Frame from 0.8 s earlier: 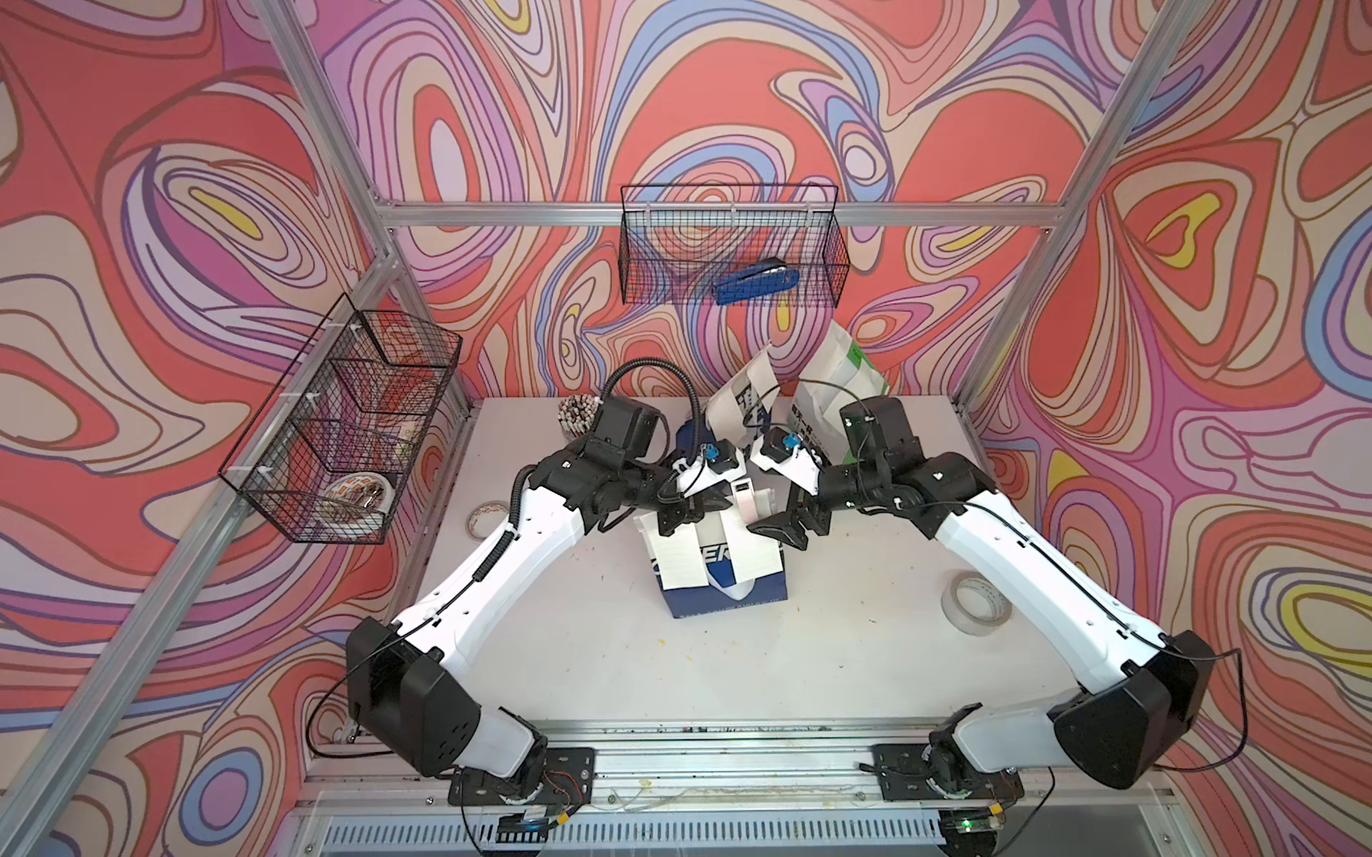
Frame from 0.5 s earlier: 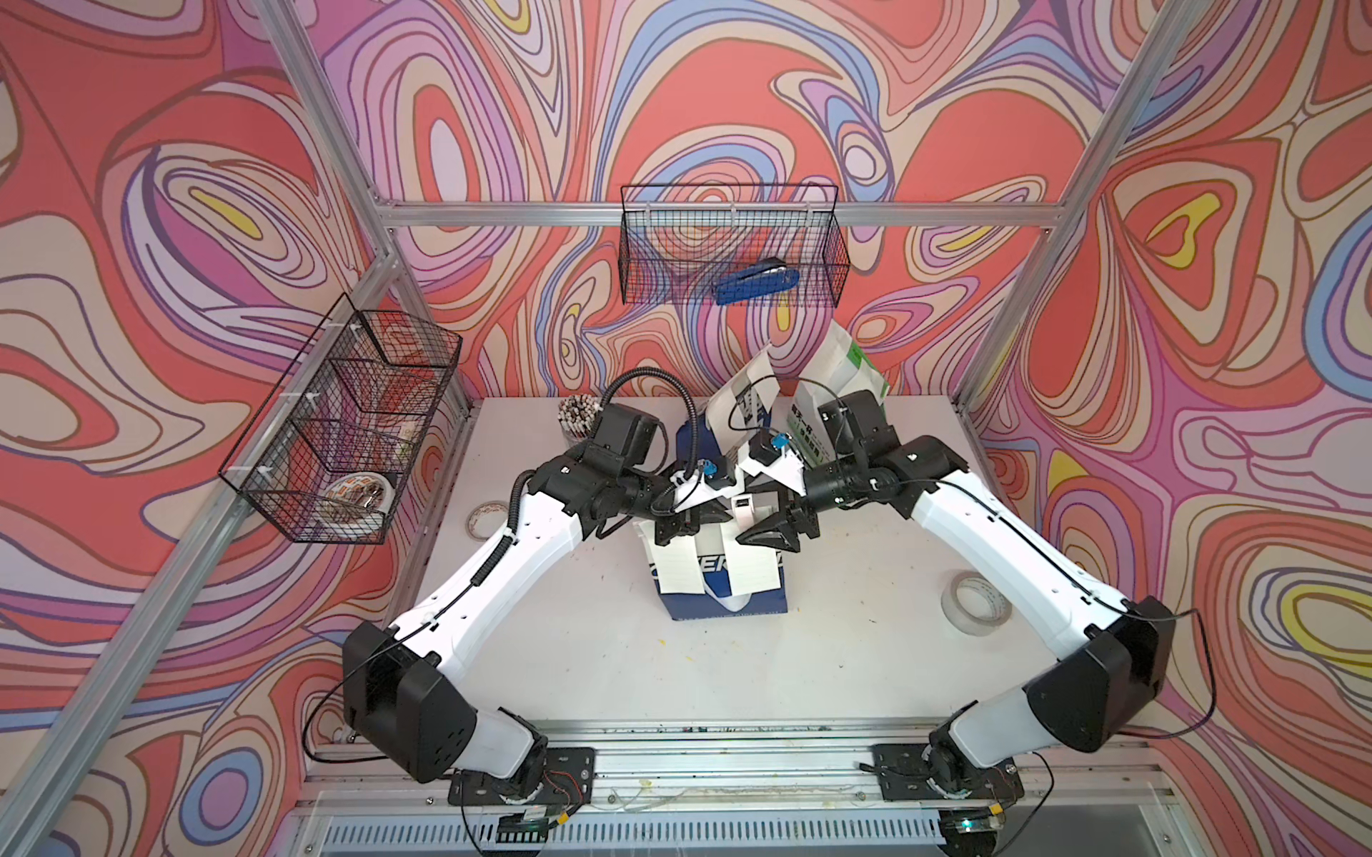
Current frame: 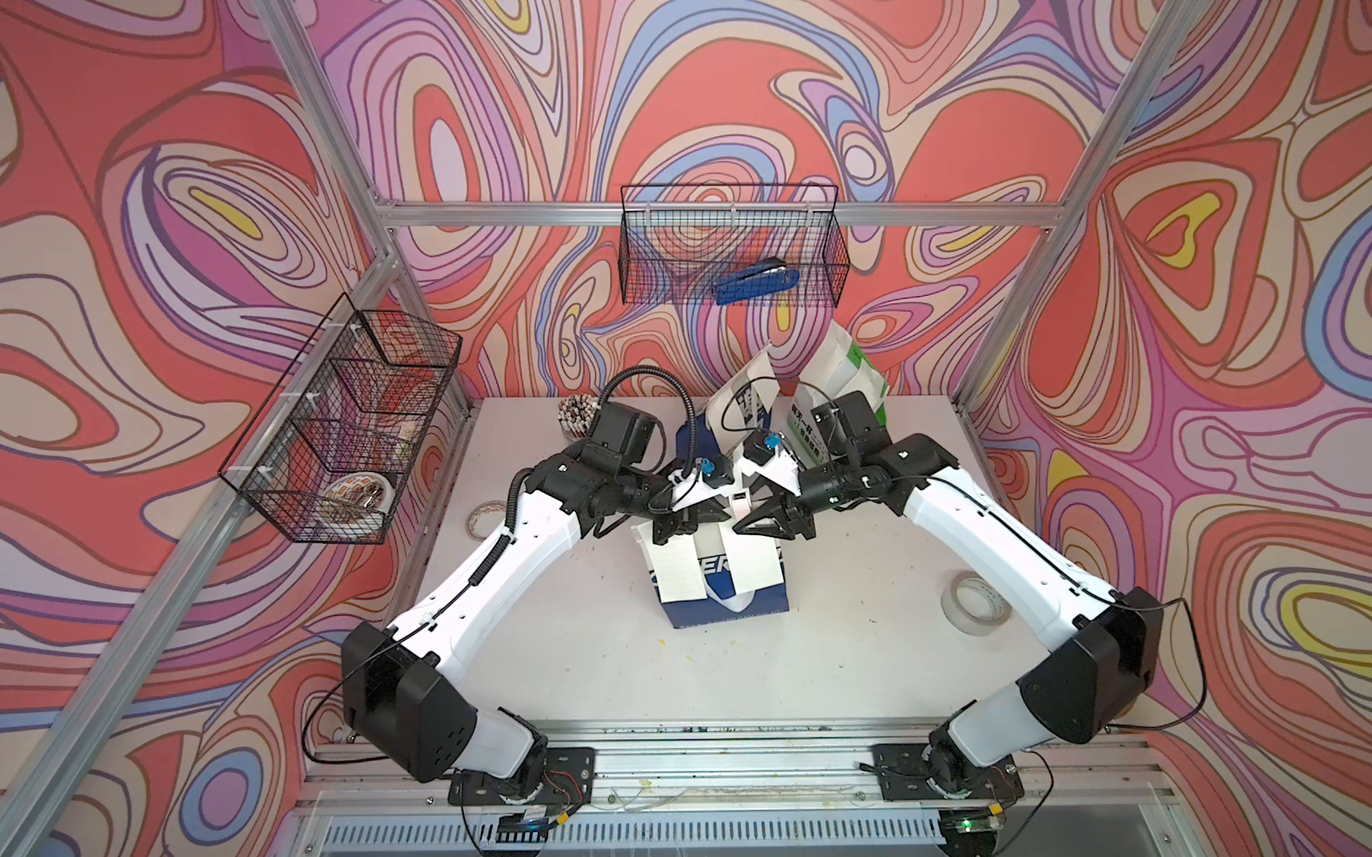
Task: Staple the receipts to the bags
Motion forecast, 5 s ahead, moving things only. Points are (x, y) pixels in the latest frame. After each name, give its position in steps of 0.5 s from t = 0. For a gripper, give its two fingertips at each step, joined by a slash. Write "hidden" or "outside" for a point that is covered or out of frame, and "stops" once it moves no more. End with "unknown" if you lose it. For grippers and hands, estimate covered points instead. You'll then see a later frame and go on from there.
blue and white tote bag: (716, 568) (714, 563) (695, 546) (697, 551) (701, 548) (707, 536) (715, 520) (722, 504) stops
small pink stapler: (744, 506) (746, 506) (737, 461) (735, 458) (757, 445) (785, 468) (817, 517) (849, 565) (862, 585) stops
robot's left gripper: (729, 516)/(729, 517) (727, 514)/(727, 515) (715, 481)/(715, 482) (720, 491)/(721, 492) (721, 487)/(722, 488) (724, 493)/(724, 494) (754, 460)/(755, 461) (748, 453)/(748, 454) (715, 419)/(733, 459) (573, 475)/(629, 493) (539, 531)/(591, 539)
robot's right gripper: (736, 528)/(736, 508) (738, 528)/(741, 495) (733, 471)/(758, 452) (720, 464)/(745, 451) (729, 455)/(742, 449) (819, 422)/(835, 423) (861, 552)/(876, 558) (857, 574)/(872, 580) (852, 567)/(879, 578) (868, 512)/(922, 522) (868, 513)/(921, 517)

